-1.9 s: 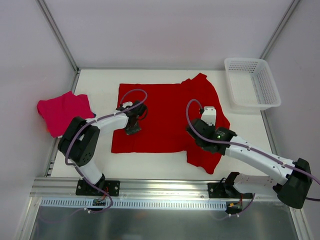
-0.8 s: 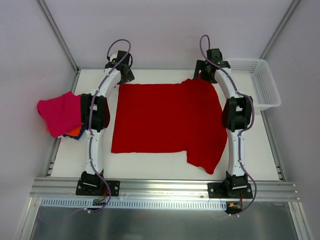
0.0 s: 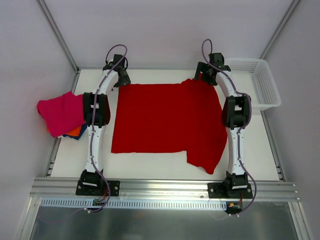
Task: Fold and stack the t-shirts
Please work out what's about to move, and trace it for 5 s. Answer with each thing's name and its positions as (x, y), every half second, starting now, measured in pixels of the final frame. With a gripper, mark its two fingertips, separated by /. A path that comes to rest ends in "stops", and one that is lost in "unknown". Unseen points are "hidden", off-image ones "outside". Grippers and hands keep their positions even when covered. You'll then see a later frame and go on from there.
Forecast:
robot's left gripper: (113, 90)/(125, 85) (116, 91)/(128, 86) (117, 88)/(127, 83) (119, 87)/(128, 83) (122, 87)/(128, 84) (122, 87)/(129, 83) (119, 88)/(130, 81) (120, 90)/(128, 82) (120, 91)/(129, 83) (121, 92)/(130, 84) (117, 85)/(129, 77)
robot's right gripper: (195, 81)/(208, 84) (197, 80)/(211, 83) (199, 80)/(213, 80) (198, 81)/(212, 81) (197, 83)/(208, 84) (201, 84)/(208, 85) (199, 85)/(211, 87) (202, 92)/(216, 97) (206, 91)/(221, 95) (205, 91)/(219, 95) (204, 81)/(219, 84)

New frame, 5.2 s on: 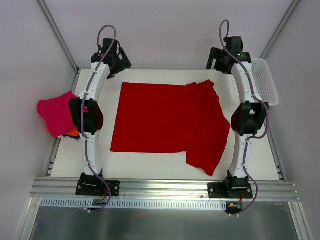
red t-shirt: (173, 122) (173, 122) (173, 122) (173, 122) (173, 123) (173, 126) (172, 130) stops
robot's left gripper: (115, 76)/(130, 68) (130, 97)/(130, 97) (129, 118)/(130, 118) (129, 126)/(129, 126) (129, 127)/(130, 127) (129, 131)/(130, 131) (127, 142)/(128, 142) (120, 102)/(135, 99) (112, 107)/(128, 103) (111, 96)/(126, 90) (110, 102)/(124, 95)
robot's right gripper: (208, 69)/(223, 73) (206, 104)/(206, 104) (208, 125)/(208, 125) (205, 136)/(205, 136) (204, 141)/(204, 141) (205, 145)/(205, 145) (206, 150)/(206, 150) (201, 109)/(202, 109) (188, 102)/(202, 102) (198, 89)/(212, 91) (197, 90)/(211, 93)

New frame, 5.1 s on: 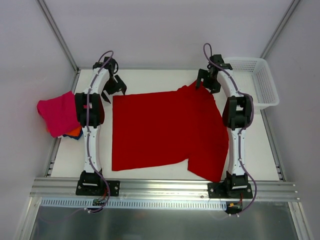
red t-shirt: (172, 131) (172, 131) (172, 131) (172, 131) (172, 130) (172, 130) (172, 130) (171, 131) (172, 132) (172, 136) (173, 140)
robot's left gripper: (111, 103)/(124, 95) (116, 100)/(128, 91) (115, 100)/(126, 91) (115, 100)/(126, 92) (117, 98)/(119, 96) (118, 97)/(118, 97) (117, 97)/(118, 97) (116, 94)/(116, 94) (118, 101)/(118, 100) (114, 107)/(114, 107) (113, 112)/(113, 112)
robot's right gripper: (197, 90)/(211, 93) (202, 83)/(217, 85) (198, 86)/(211, 90) (200, 87)/(205, 89) (203, 90)/(203, 90) (204, 90)/(204, 90) (208, 84)/(208, 84) (208, 91)/(208, 91) (211, 93)/(211, 93) (214, 104)/(214, 104) (216, 110)/(216, 110)

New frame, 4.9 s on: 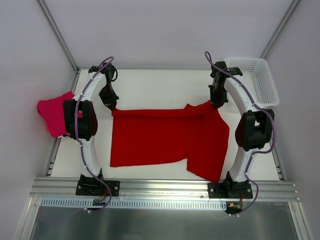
red t-shirt: (173, 140) (173, 140) (173, 141) (173, 141) (173, 141) (173, 142) (173, 142) (172, 141) (172, 135) (171, 128) (171, 121)
robot's left gripper: (113, 111)/(113, 111) (113, 117)/(114, 117) (115, 118)/(116, 118) (105, 122)/(122, 120) (116, 110)/(116, 110) (122, 118)/(122, 118) (124, 123)/(125, 123) (124, 121)/(125, 121) (124, 116)/(124, 116) (125, 105)/(126, 104) (121, 97)/(122, 97)
robot's right gripper: (215, 109)/(215, 109) (218, 115)/(218, 115) (218, 120)/(218, 120) (213, 125)/(227, 124) (216, 112)/(216, 112) (209, 118)/(209, 118) (204, 117)/(204, 117) (204, 118)/(204, 118) (203, 112)/(203, 112) (204, 105)/(204, 105) (202, 98)/(202, 98)

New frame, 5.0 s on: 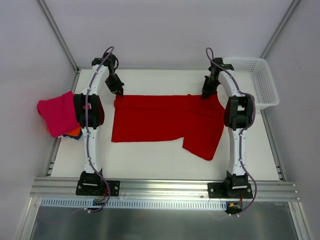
robot's left gripper: (122, 96)/(123, 96) (119, 103)/(121, 102) (115, 112)/(128, 107) (111, 134)/(125, 131) (108, 148)/(122, 146) (111, 139)/(123, 135) (113, 131)/(126, 128) (109, 133)/(122, 128) (109, 134)/(122, 129) (112, 132)/(125, 127) (118, 129)/(119, 129)
robot's right gripper: (202, 99)/(202, 99) (203, 102)/(205, 103) (209, 108)/(218, 110) (213, 136)/(223, 138) (212, 152)/(222, 154) (203, 152)/(214, 155) (203, 148)/(214, 154) (203, 152)/(214, 154) (199, 152)/(211, 153) (199, 150)/(211, 151) (203, 151)/(203, 151)

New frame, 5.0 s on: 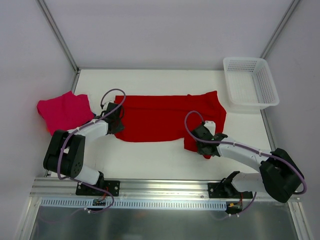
red t-shirt: (171, 121) (170, 119) (169, 117) (168, 112) (167, 110) (166, 109) (166, 109) (164, 111) (162, 113) (162, 115) (164, 119)
robot's left gripper: (118, 129)/(120, 129) (116, 130)/(116, 130) (117, 118)/(118, 117) (118, 114)/(119, 114) (116, 114)/(116, 114) (113, 114)/(114, 114) (113, 115)/(114, 115) (109, 127)/(111, 127) (108, 138)/(110, 137) (112, 138)/(113, 138) (113, 139)/(115, 138)
robot's right gripper: (202, 150)/(204, 151) (203, 149)/(204, 149) (200, 124)/(200, 124) (211, 112)/(211, 112) (207, 103)/(207, 103) (207, 94)/(207, 94) (204, 94)/(204, 94) (203, 96)/(203, 96) (201, 109)/(201, 109) (204, 129)/(204, 129) (205, 139)/(206, 139)

